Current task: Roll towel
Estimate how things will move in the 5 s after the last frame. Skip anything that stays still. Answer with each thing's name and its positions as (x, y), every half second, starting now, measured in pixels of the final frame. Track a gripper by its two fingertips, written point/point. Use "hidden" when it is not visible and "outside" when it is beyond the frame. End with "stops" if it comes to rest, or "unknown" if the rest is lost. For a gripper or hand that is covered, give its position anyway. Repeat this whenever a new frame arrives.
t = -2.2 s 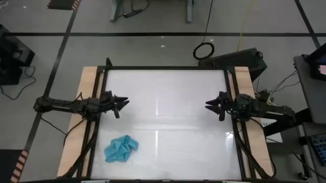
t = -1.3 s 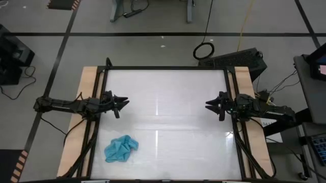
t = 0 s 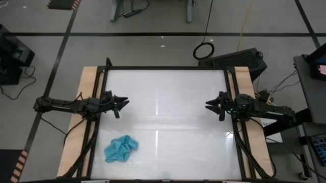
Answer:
robot's right gripper: (205, 107)/(205, 103) (205, 107)/(205, 103) (205, 107)/(205, 103) (205, 107)/(205, 103) (205, 107)/(205, 103) (205, 107)/(205, 103) (206, 101)/(207, 98) (206, 100)/(207, 97) (206, 99)/(207, 96) (205, 104)/(206, 100) (205, 106)/(206, 103)

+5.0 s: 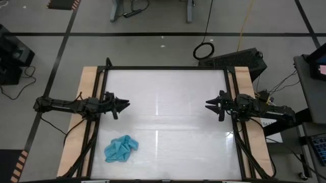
blue towel: (121, 149) (121, 149) (121, 149) (121, 149) (121, 149) (121, 149) (121, 149) (147, 130) (176, 109) (185, 104) (184, 104)
robot's left gripper: (130, 101)/(130, 104) (130, 103)/(130, 105) (130, 103)/(130, 105) (129, 99)/(129, 103) (125, 117)/(125, 120) (128, 134)/(128, 138) (132, 137)/(132, 137) (157, 115)/(157, 115) (166, 95)/(166, 95) (165, 117)/(165, 117) (159, 115)/(159, 115)
robot's right gripper: (205, 106)/(206, 103) (205, 106)/(206, 102) (205, 106)/(206, 102) (205, 106)/(206, 102) (205, 106)/(206, 103) (205, 106)/(206, 103) (205, 107)/(205, 103) (205, 107)/(205, 103) (205, 109)/(205, 105) (204, 114)/(204, 110) (202, 118)/(203, 115)

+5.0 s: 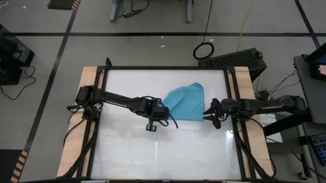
blue towel: (184, 104) (181, 104) (178, 105) (178, 105) (176, 108) (171, 113) (166, 119) (170, 114) (172, 109) (170, 103) (170, 101)
robot's left gripper: (159, 115)/(159, 115) (149, 114)/(149, 114) (148, 115)/(148, 115) (148, 115)/(148, 115) (149, 114)/(149, 115) (148, 104)/(148, 104) (138, 101)/(138, 101) (142, 93)/(142, 94) (146, 92)/(146, 92) (142, 88)/(142, 88) (141, 82)/(141, 82)
robot's right gripper: (202, 118)/(203, 115) (200, 120)/(201, 115) (198, 123)/(198, 117) (197, 124)/(197, 119) (196, 122)/(196, 121) (192, 122)/(192, 122) (200, 114)/(200, 114) (203, 99)/(203, 99) (202, 96)/(202, 96) (200, 94)/(200, 94) (202, 92)/(202, 92)

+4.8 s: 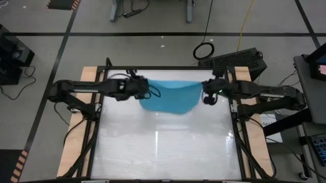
blue towel: (170, 96) (169, 108) (170, 120) (172, 123) (169, 126) (169, 126) (169, 126) (169, 124) stops
robot's left gripper: (142, 76)/(142, 76) (140, 108)/(140, 109) (139, 131)/(139, 132) (140, 134)/(139, 135) (139, 136)/(137, 140) (144, 127)/(142, 132) (151, 120)/(150, 124) (149, 116)/(149, 120) stops
robot's right gripper: (202, 83)/(202, 83) (201, 118)/(201, 118) (201, 140)/(201, 140) (202, 145)/(202, 145) (205, 148)/(203, 144) (196, 128)/(196, 123) (194, 122)/(194, 118) (194, 117)/(194, 116) (195, 115)/(195, 115) (199, 109)/(199, 108) (197, 108)/(200, 103)

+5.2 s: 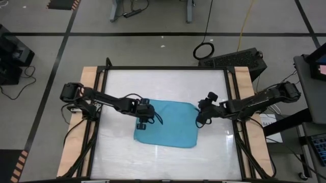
robot's left gripper: (150, 114)/(150, 118) (152, 106)/(151, 110) (150, 104)/(150, 108) (149, 104)/(149, 108) (151, 103)/(151, 107) (150, 109)/(150, 113) (143, 132)/(141, 136) (140, 136)/(137, 141) (138, 133)/(137, 135) (138, 132)/(138, 133) (148, 126)/(148, 126)
robot's right gripper: (195, 108)/(198, 103) (189, 113)/(190, 108) (193, 109)/(194, 106) (192, 108)/(193, 105) (188, 129)/(187, 121) (196, 145)/(193, 138) (197, 149)/(195, 142) (196, 148)/(193, 141) (195, 146)/(194, 142) (195, 148)/(195, 147) (196, 141)/(196, 141)

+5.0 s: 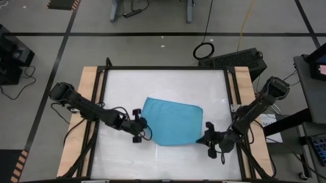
blue towel: (172, 123) (174, 115) (174, 110) (175, 109) (175, 108) (176, 108) (177, 107) (177, 106) (172, 102) (168, 101) (168, 105)
robot's left gripper: (148, 126)/(148, 126) (150, 102)/(150, 102) (148, 95)/(148, 95) (148, 95)/(148, 95) (148, 95)/(149, 97) (150, 95)/(152, 101) (156, 103)/(157, 108) (152, 101)/(153, 107) (148, 86)/(149, 91) (153, 83)/(154, 88) (154, 87)/(154, 93)
robot's right gripper: (196, 141)/(196, 141) (201, 118)/(201, 118) (203, 107)/(203, 107) (201, 104)/(201, 104) (202, 101)/(203, 100) (206, 100)/(210, 96) (207, 100)/(210, 96) (208, 102)/(211, 98) (191, 109)/(193, 104) (188, 112)/(190, 108) (182, 125)/(184, 121)

